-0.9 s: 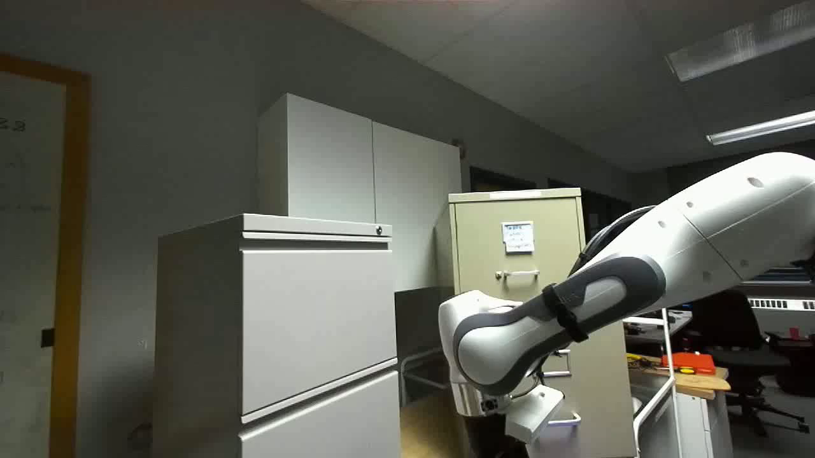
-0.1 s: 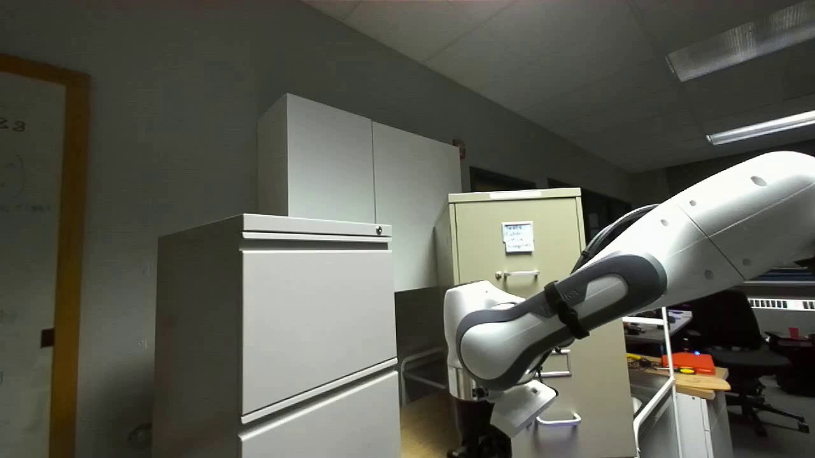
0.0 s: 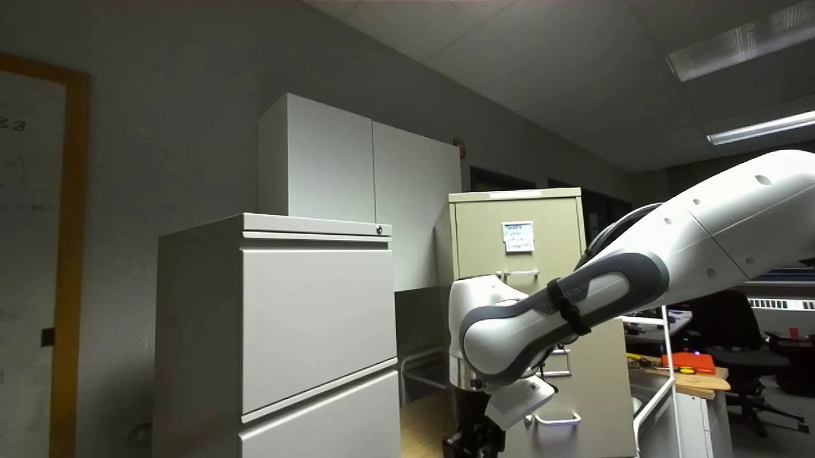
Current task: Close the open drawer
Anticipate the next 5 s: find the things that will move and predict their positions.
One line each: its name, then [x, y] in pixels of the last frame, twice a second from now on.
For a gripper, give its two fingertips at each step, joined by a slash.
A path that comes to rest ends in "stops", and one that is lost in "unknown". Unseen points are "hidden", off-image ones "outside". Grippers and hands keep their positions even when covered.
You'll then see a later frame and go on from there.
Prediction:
beige filing cabinet drawer: [549, 389] [549, 389] [549, 389] [545, 386] [541, 381] [536, 376] stops
gripper: outside [482, 434]/[477, 435] [503, 403]/[502, 403] [502, 396]/[502, 396] [497, 391]/[496, 390] [491, 380]/[491, 380] [490, 374]/[489, 374] [489, 372]/[489, 372] [469, 367]/[469, 367] [423, 365]/[423, 364] [449, 366]/[449, 366]

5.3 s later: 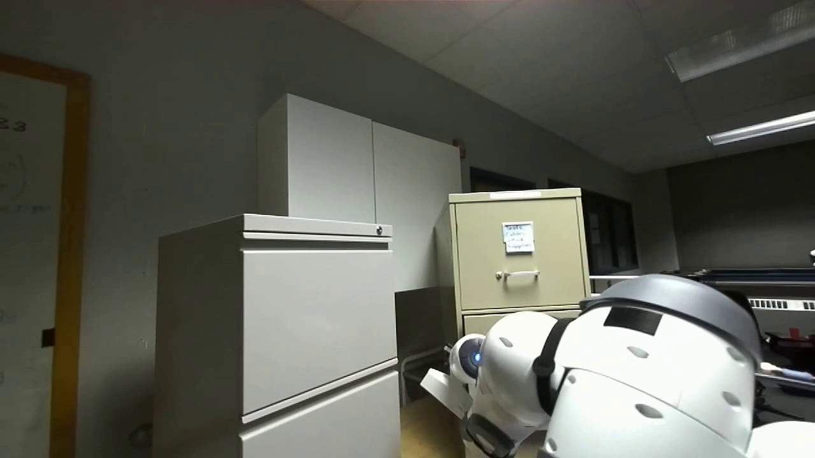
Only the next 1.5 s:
gripper: [458, 363]/[458, 363] [481, 349]/[481, 349] [498, 349]/[498, 348] [497, 347]/[496, 347]

